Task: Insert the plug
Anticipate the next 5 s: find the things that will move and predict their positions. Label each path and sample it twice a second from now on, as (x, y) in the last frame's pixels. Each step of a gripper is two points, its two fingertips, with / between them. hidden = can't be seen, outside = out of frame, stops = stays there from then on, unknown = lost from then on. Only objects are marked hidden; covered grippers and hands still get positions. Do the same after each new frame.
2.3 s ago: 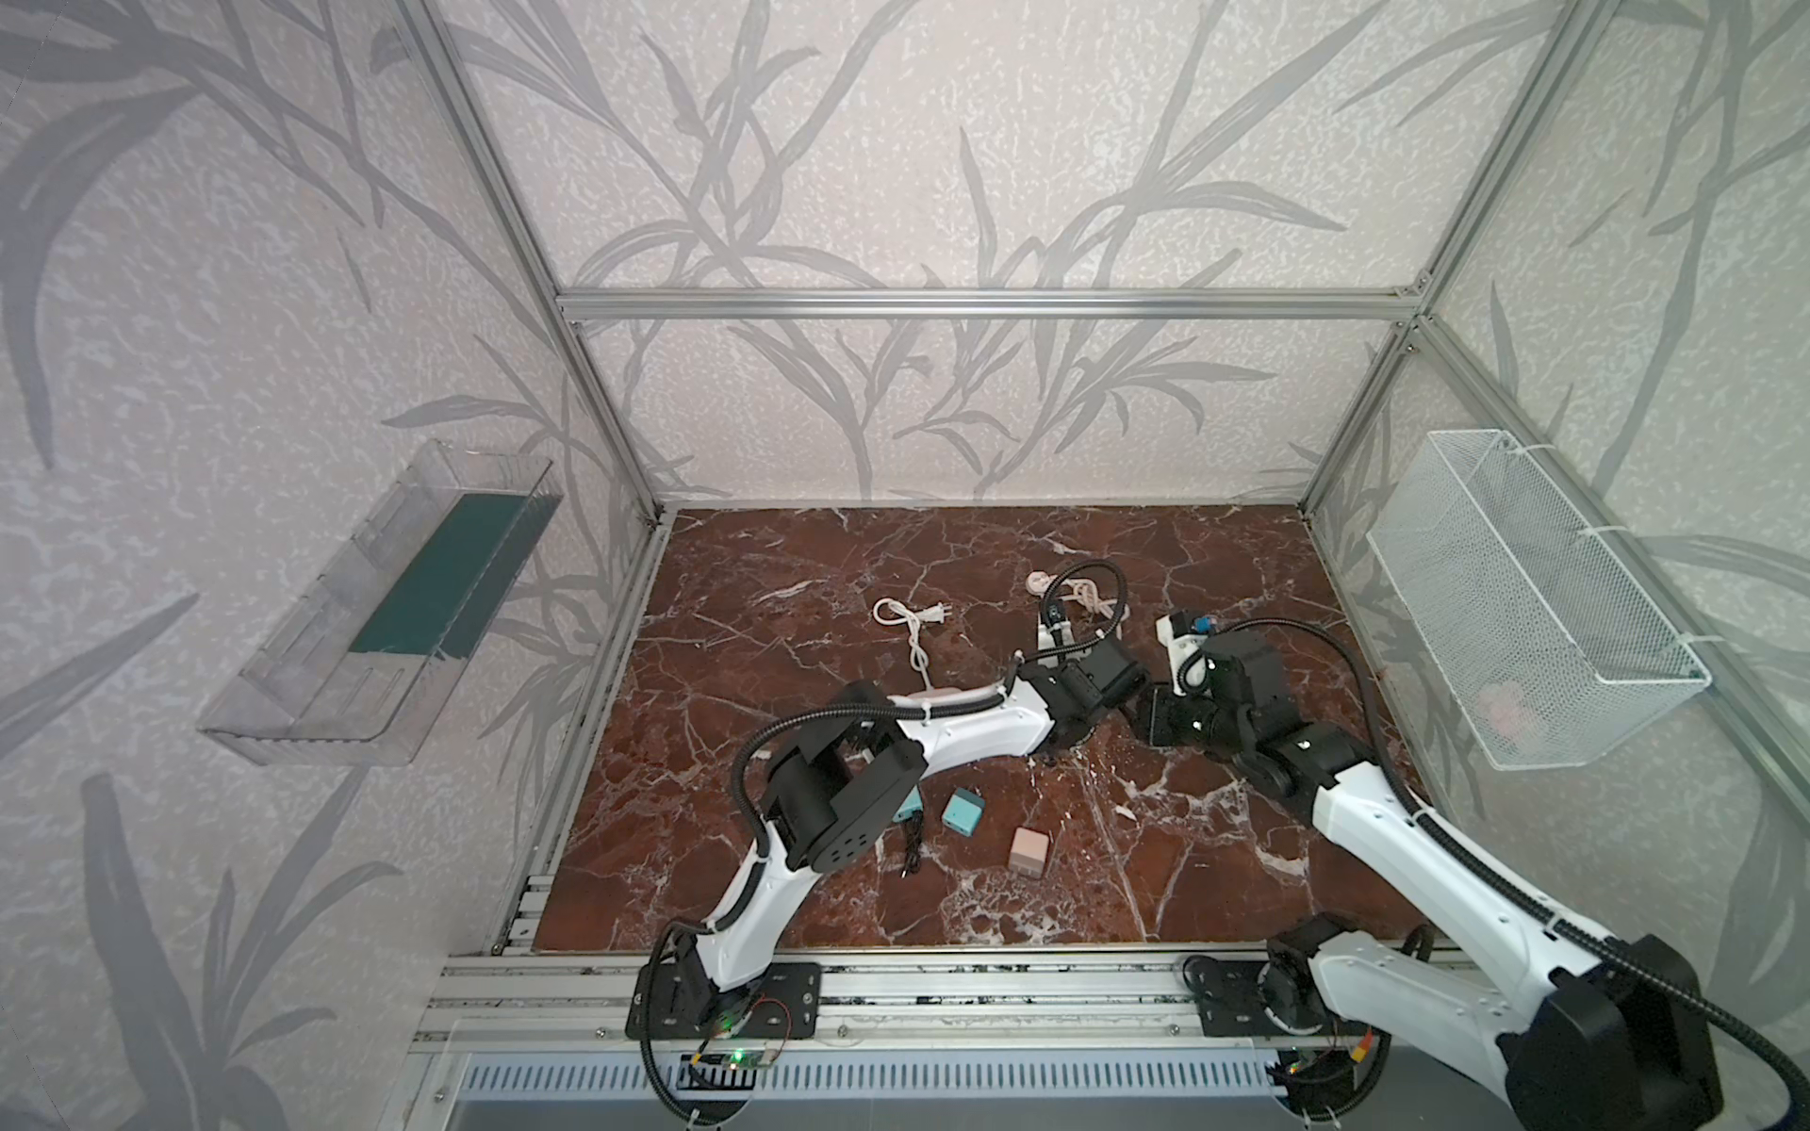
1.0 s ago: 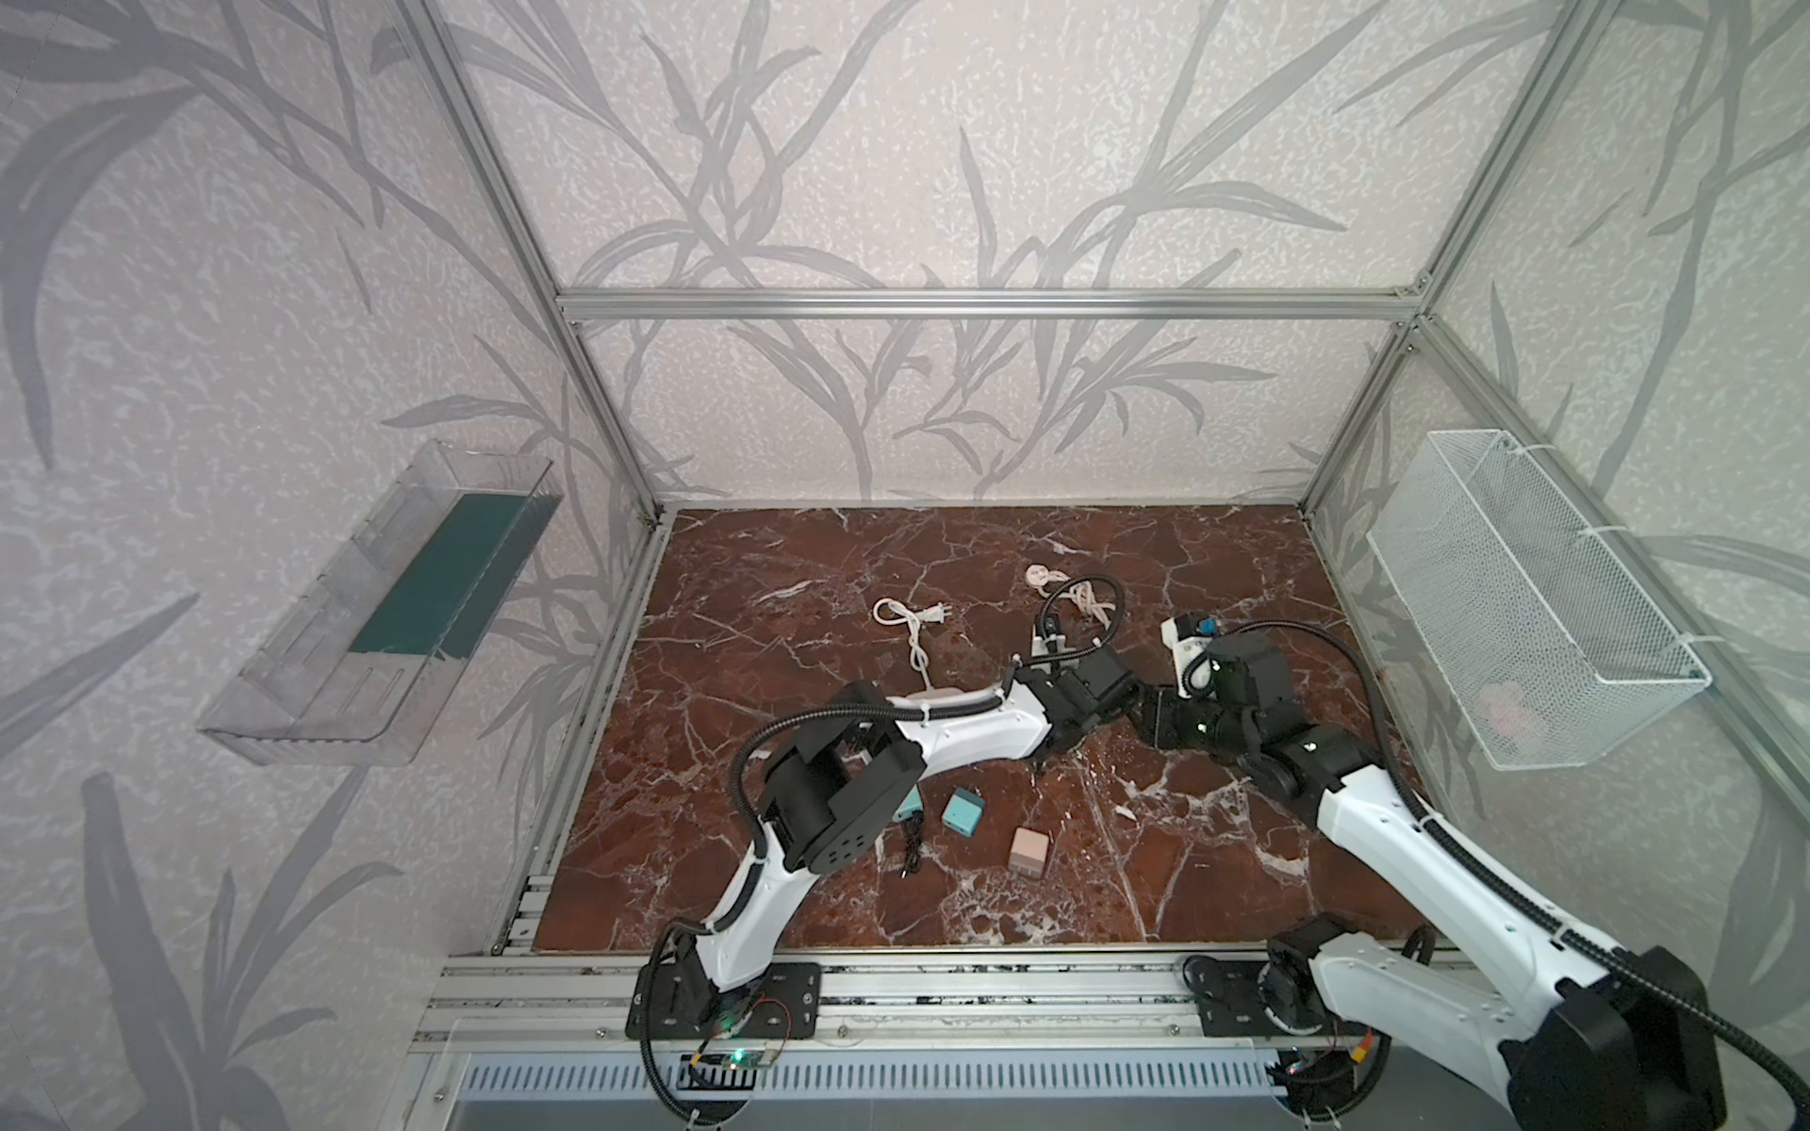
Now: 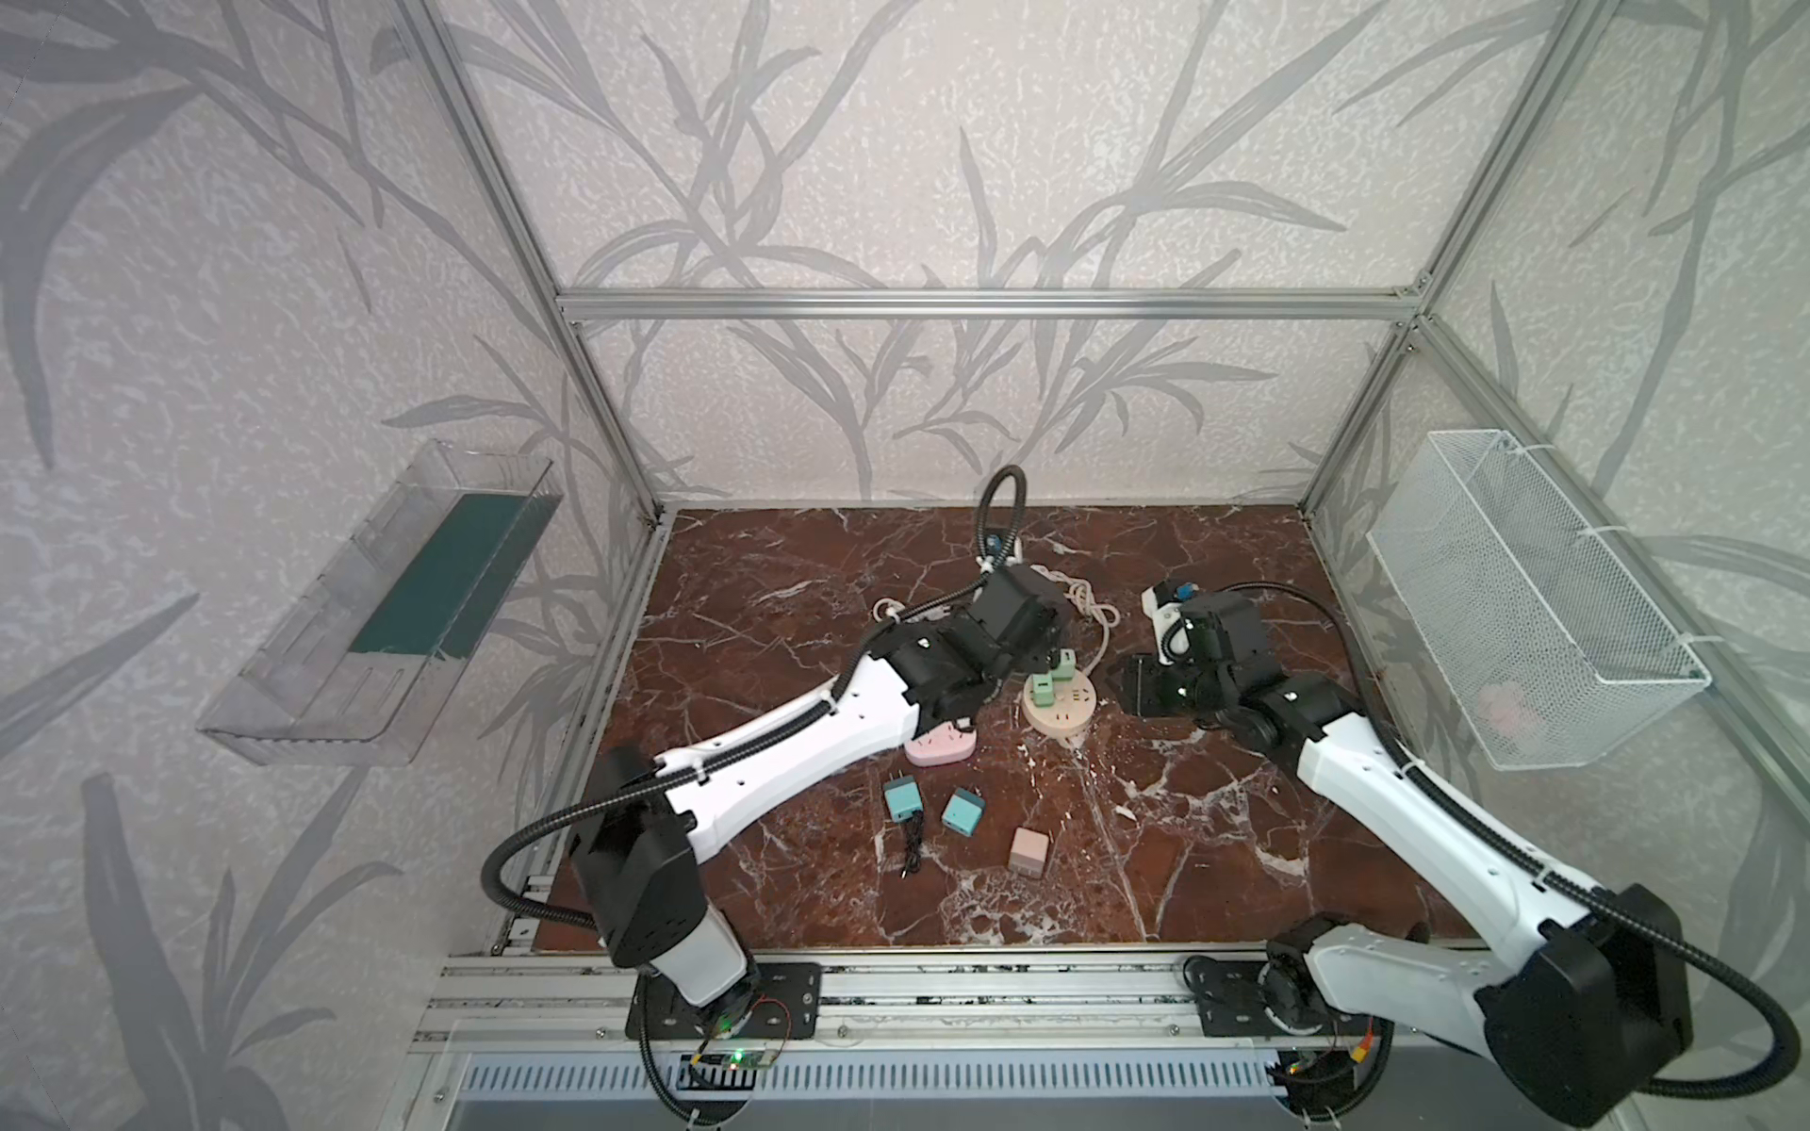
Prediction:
robot's left gripper: (991, 617)/(1048, 618) (895, 645)/(945, 636) (893, 649)/(942, 639) (894, 647)/(941, 636) (905, 647)/(950, 636) (910, 647)/(955, 636) (914, 650)/(958, 639) (914, 650)/(959, 639) (911, 655)/(956, 644) (910, 659)/(955, 648) (902, 667)/(948, 657)
robot's right gripper: (1105, 675)/(1136, 676) (1041, 665)/(1072, 660) (1030, 685)/(1058, 679) (1031, 686)/(1057, 679) (1036, 681)/(1052, 677) (1038, 681)/(1053, 678) (1033, 675)/(1048, 672) (1037, 680)/(1053, 679) (1036, 689)/(1053, 688) (1030, 681)/(1073, 677) (1030, 791)/(1080, 779)

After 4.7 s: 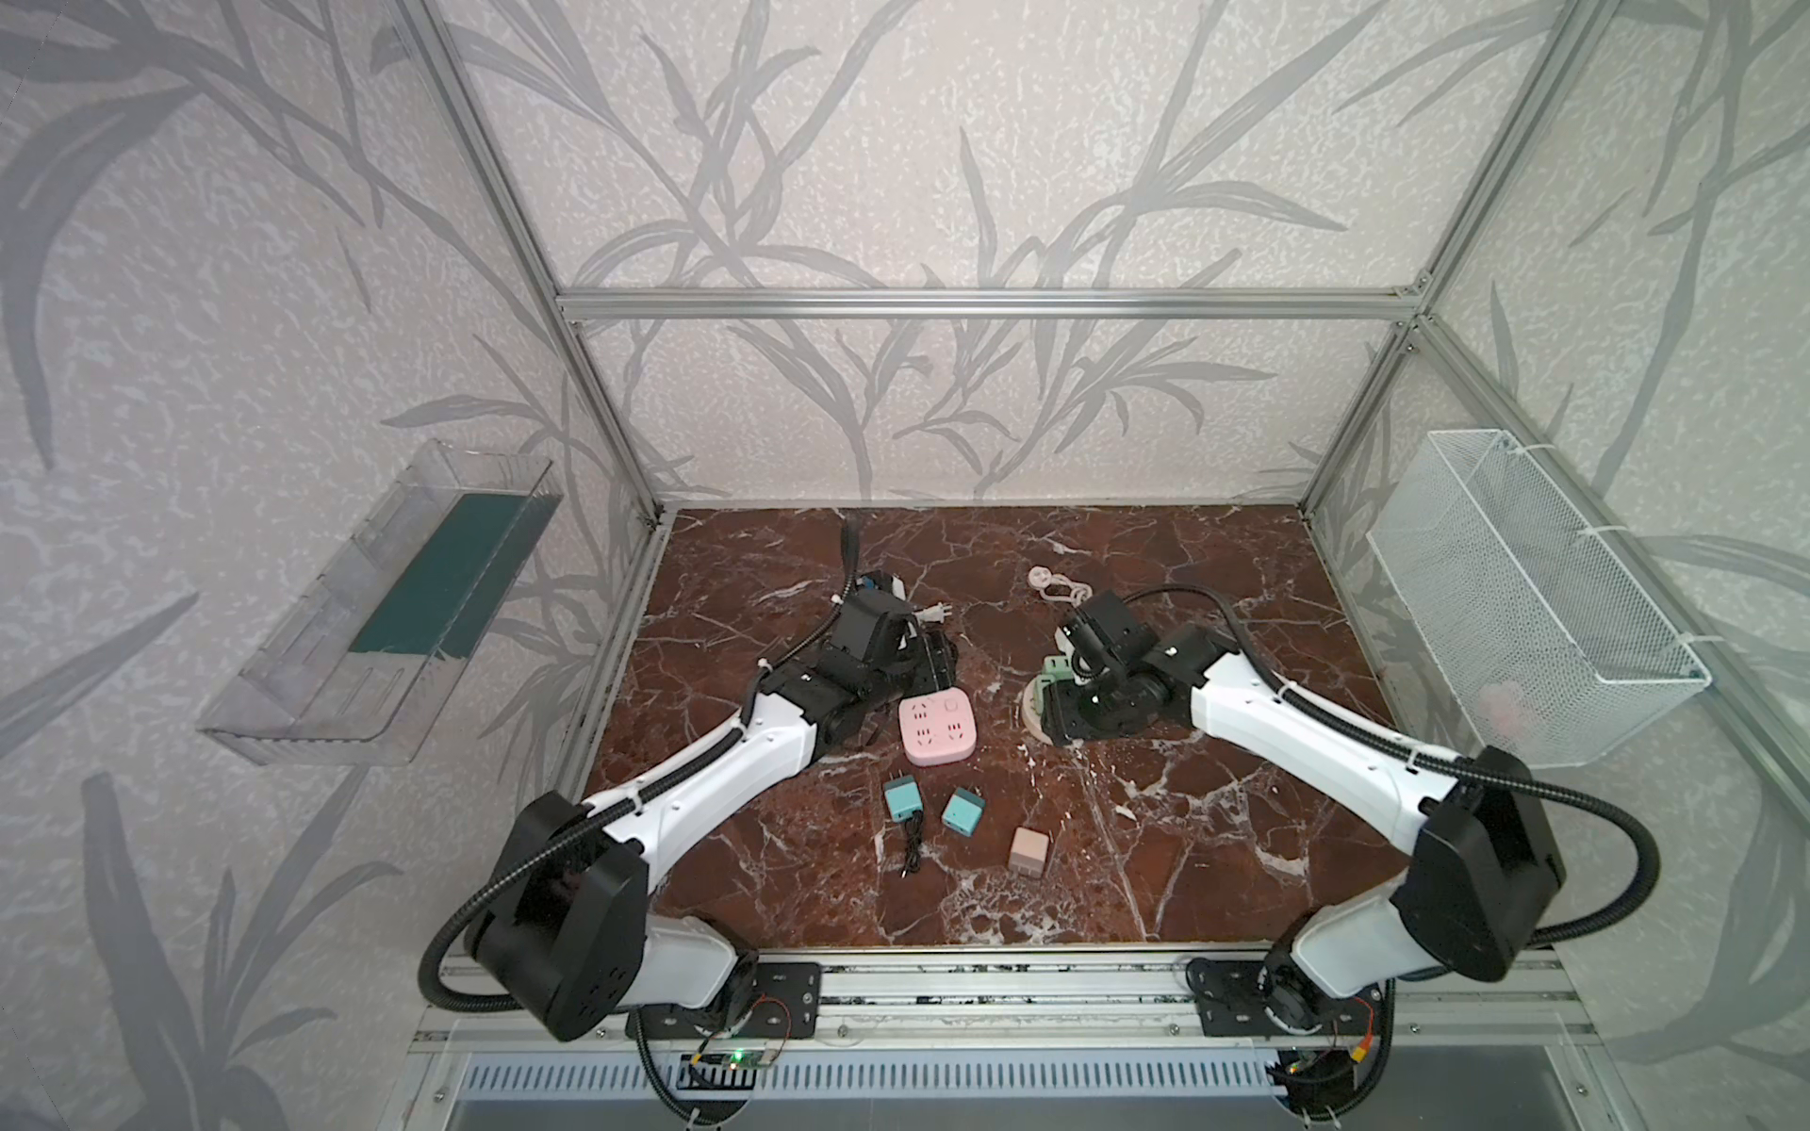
pink plug adapter: (1029, 848) (1029, 848) (1029, 850) (1029, 851) (1029, 851) (1029, 851) (1030, 850) (1035, 835) (1054, 755) (1029, 662) (1013, 659)
robot's left gripper: (907, 661)/(953, 650) (903, 670)/(948, 661) (898, 676)/(943, 666) (894, 685)/(939, 675) (893, 687)/(939, 677) (894, 686)/(939, 676) (894, 687)/(938, 677) (896, 688)/(940, 678) (902, 682)/(944, 672) (978, 684)/(1011, 687) (992, 681)/(1020, 686)
robot's right gripper: (1042, 726)/(1084, 722) (1020, 822)/(1072, 806) (1008, 844)/(1065, 833) (1009, 853)/(1060, 844) (1007, 857)/(1052, 849) (1007, 858)/(1048, 851) (1008, 854)/(1043, 848) (1014, 839)/(1043, 836) (1033, 755)/(1063, 756) (1021, 650)/(1050, 657) (1004, 634)/(1032, 644)

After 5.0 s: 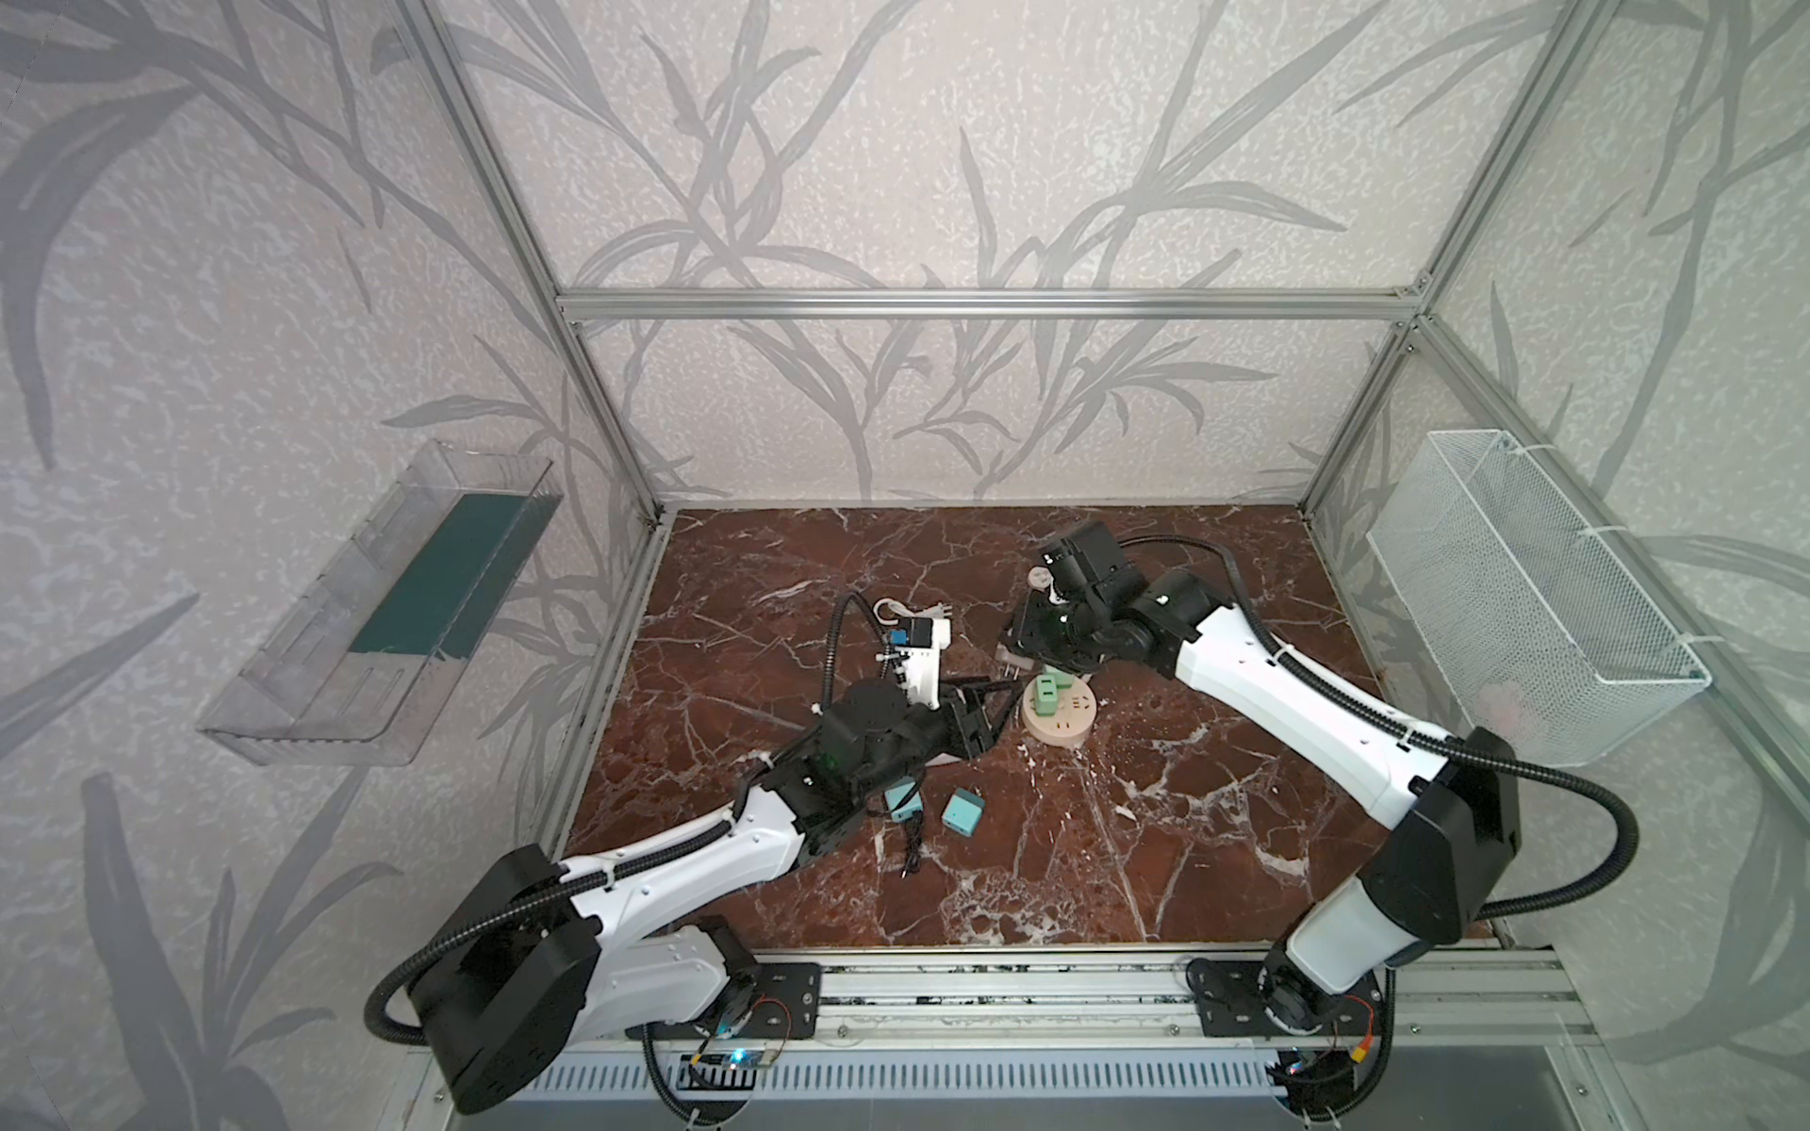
pink plug adapter: (1013, 659) (1010, 662) (1007, 656) (1004, 653) (1012, 653) (1008, 636) (1022, 647) (1028, 659) (1038, 676) stops
robot's left gripper: (992, 682)/(1020, 686) (986, 675)/(1014, 679) (999, 668)/(1014, 670) (1003, 666)/(1015, 667) (999, 662)/(1009, 663) (999, 652)/(1006, 649) (1023, 649)/(1026, 644) (1018, 676)/(1021, 672) (1027, 694)/(1031, 691) stops
robot's right gripper: (1004, 632)/(1031, 642) (996, 645)/(1023, 655) (990, 648)/(1016, 658) (990, 642)/(1015, 652) (1081, 625)/(1110, 644) (1077, 678)/(1100, 688) (1078, 676)/(1089, 683) (1068, 659)/(1075, 666) (1064, 657)/(1068, 662) (1047, 669)/(1050, 672) (1043, 680)/(1044, 682)

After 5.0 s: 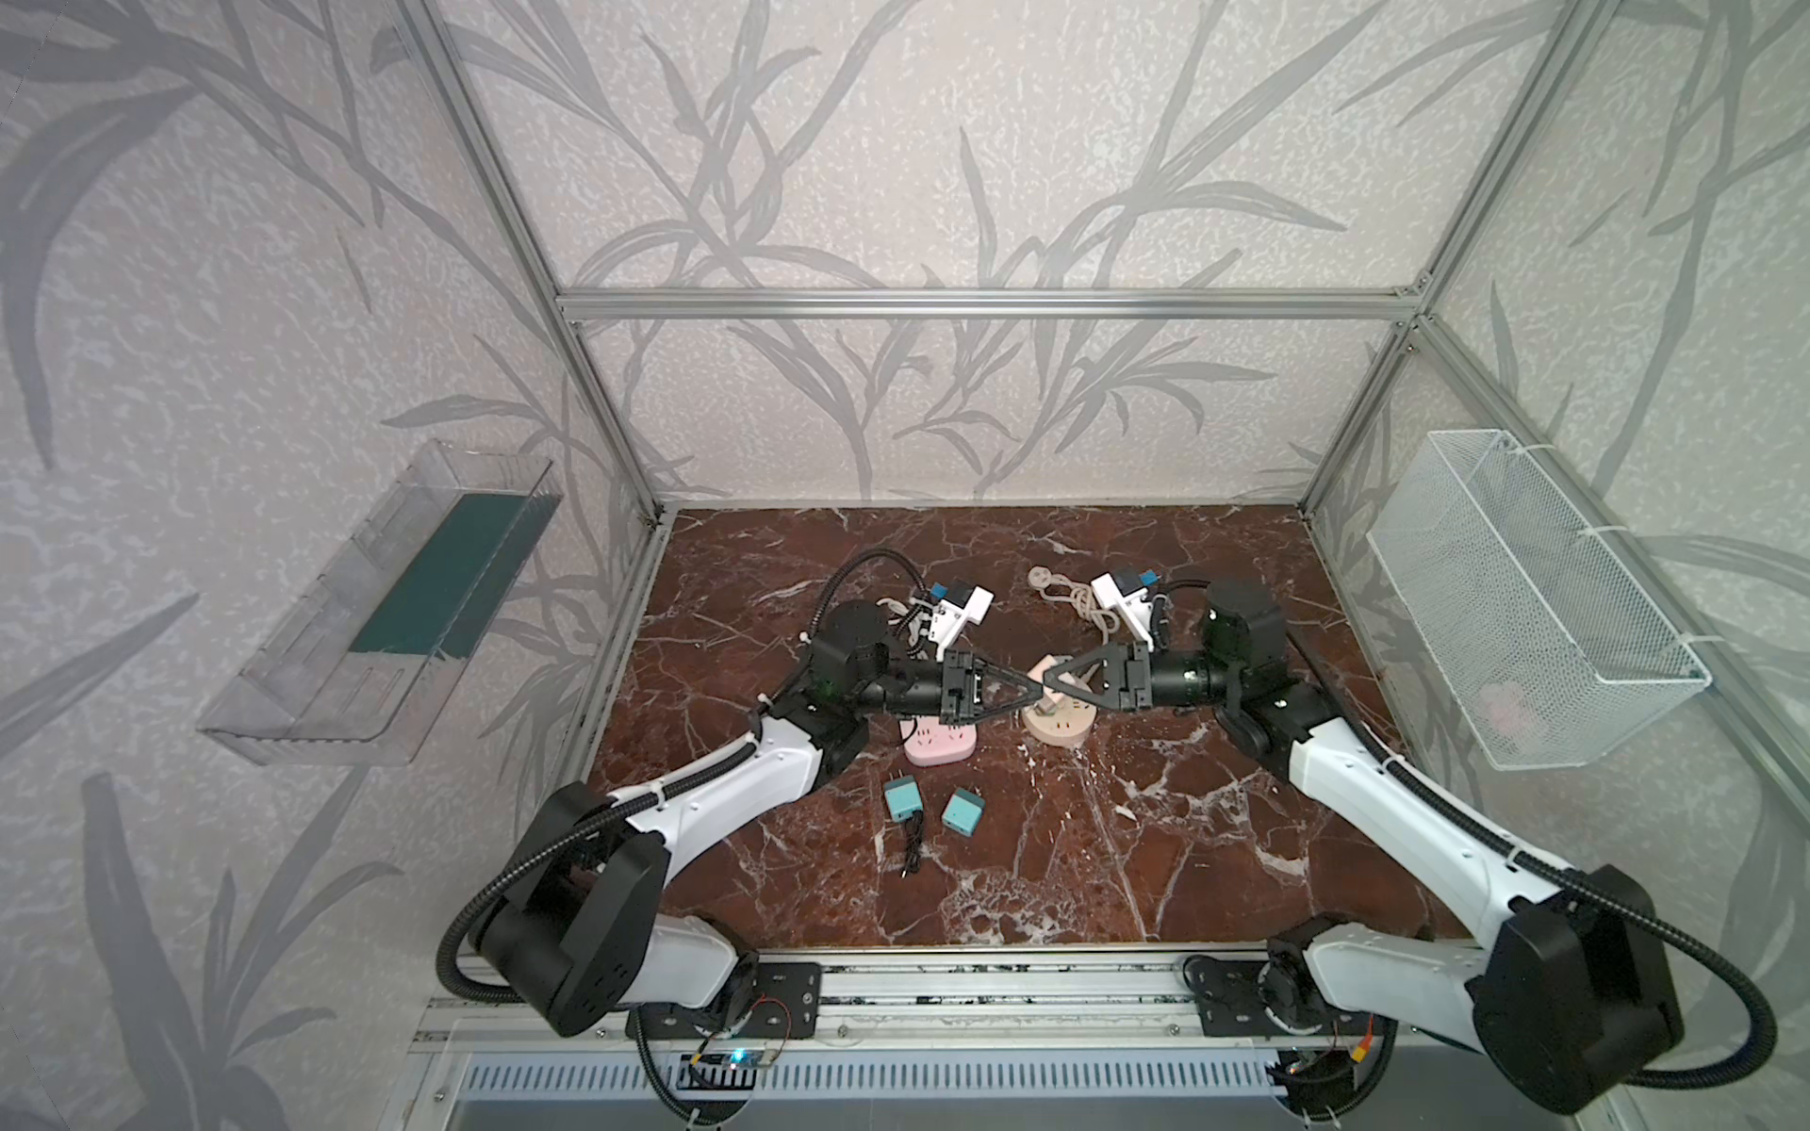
pink plug adapter: (1046, 679) (1048, 682) (1057, 690) (1075, 688) (1090, 681) (1085, 688) (1083, 690) hidden hidden hidden hidden
robot's left gripper: (1038, 695)/(1041, 692) (1028, 695)/(1045, 681) (934, 652)/(990, 643) (922, 655)/(976, 648) (925, 659)/(978, 653) (923, 673)/(975, 668) (930, 669)/(979, 662) stops
robot's right gripper: (1043, 680)/(1044, 682) (1043, 683)/(1044, 685) (1046, 692)/(1053, 696) (1070, 682)/(1082, 684) stops

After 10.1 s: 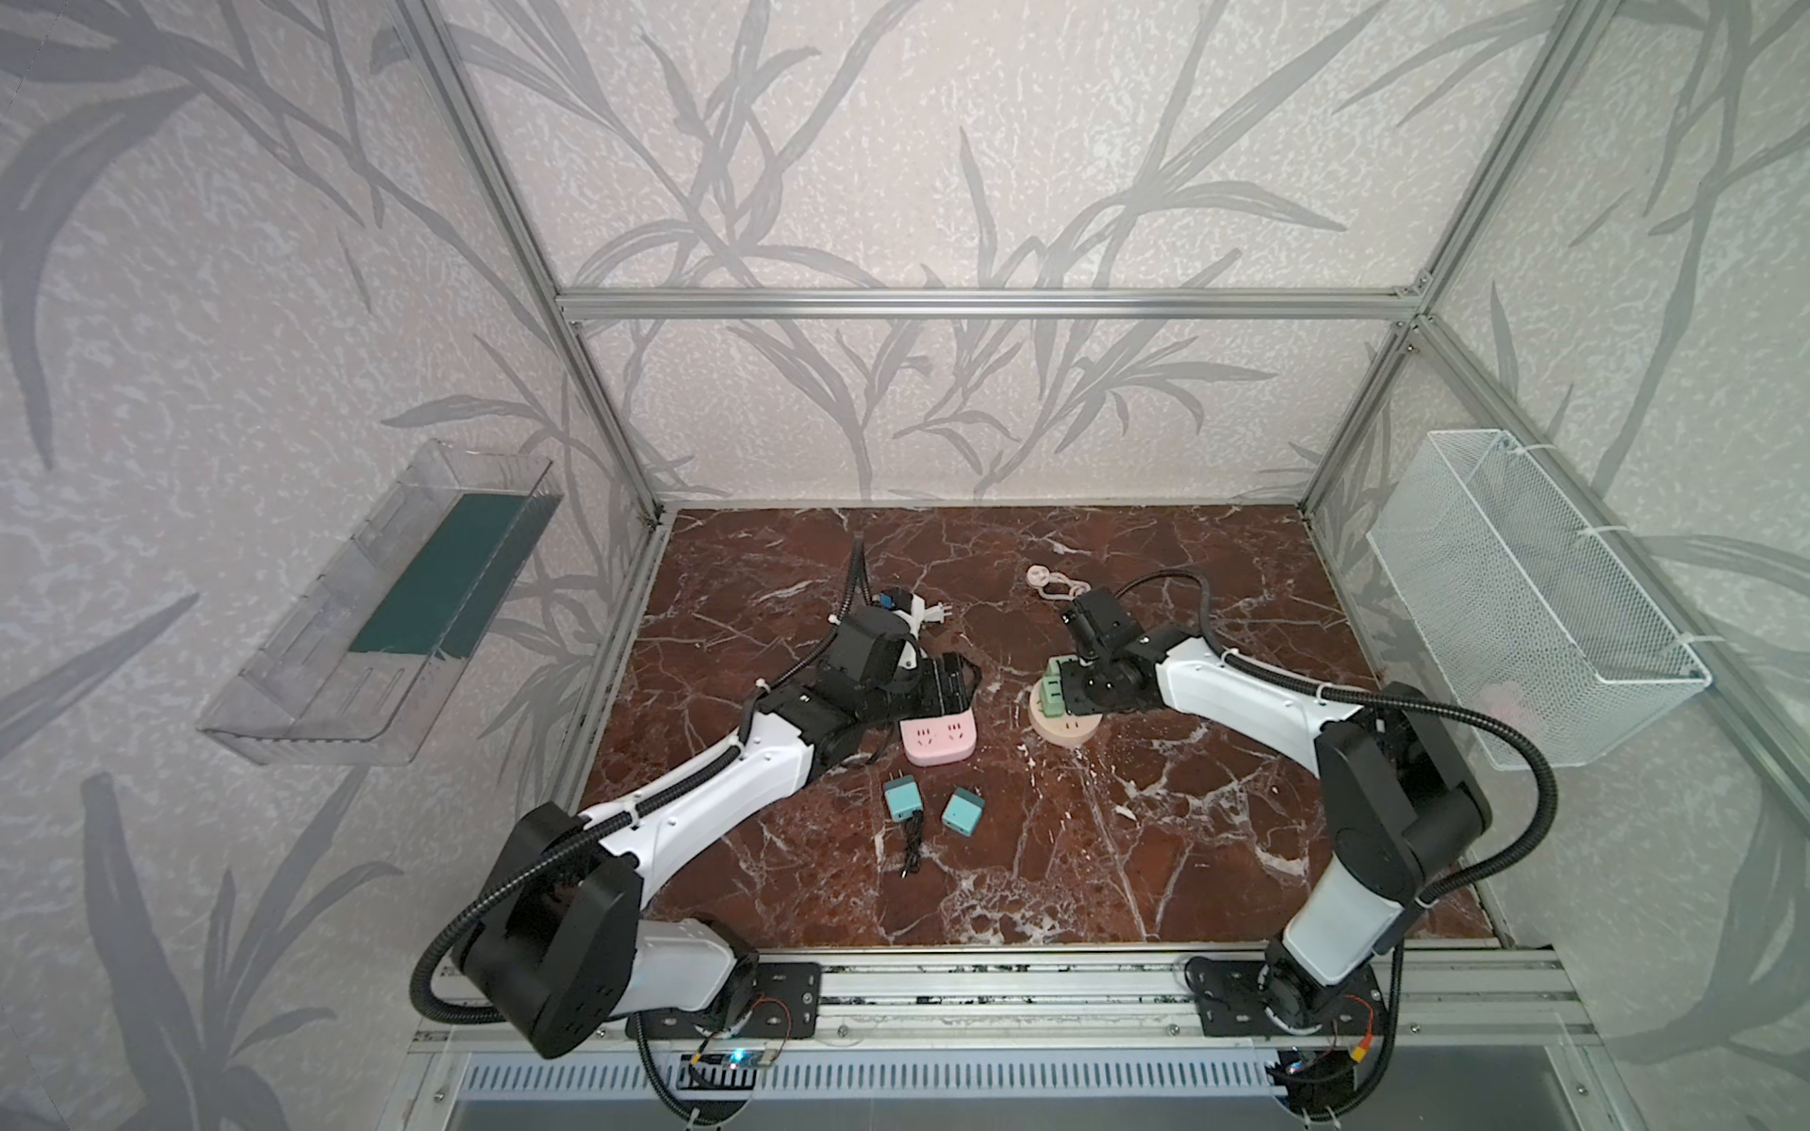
robot's left gripper: (930, 681)/(980, 674) (925, 684)/(975, 678) (921, 699)/(973, 695) (916, 741)/(965, 745) (939, 776)/(985, 786) (948, 786)/(991, 799) (948, 784)/(988, 803) stops
robot's right gripper: (1076, 701)/(1093, 699) (1080, 736)/(1109, 733) (1078, 754)/(1103, 752) (1043, 775)/(1065, 771) stops

